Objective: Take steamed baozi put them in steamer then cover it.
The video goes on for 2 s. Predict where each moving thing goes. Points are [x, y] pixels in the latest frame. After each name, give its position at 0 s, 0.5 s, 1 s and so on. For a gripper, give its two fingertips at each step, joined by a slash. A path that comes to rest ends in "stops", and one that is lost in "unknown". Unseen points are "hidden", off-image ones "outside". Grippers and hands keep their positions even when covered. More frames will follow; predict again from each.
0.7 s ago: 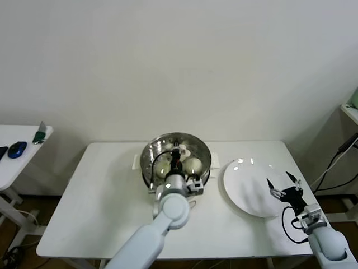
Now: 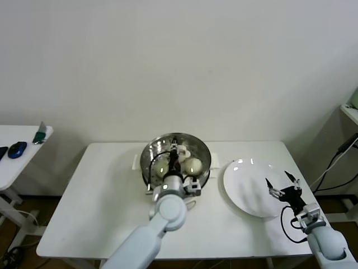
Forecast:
robot's left gripper: [176, 138]/[176, 144] [172, 135]/[175, 151] [155, 139]/[163, 155] [106, 157]/[127, 168] [87, 175]/[112, 178]
robot's right gripper: [286, 171]/[266, 177] [285, 171]/[266, 177] [284, 171]/[264, 178] [278, 170]/[259, 177] [272, 172]/[253, 179]

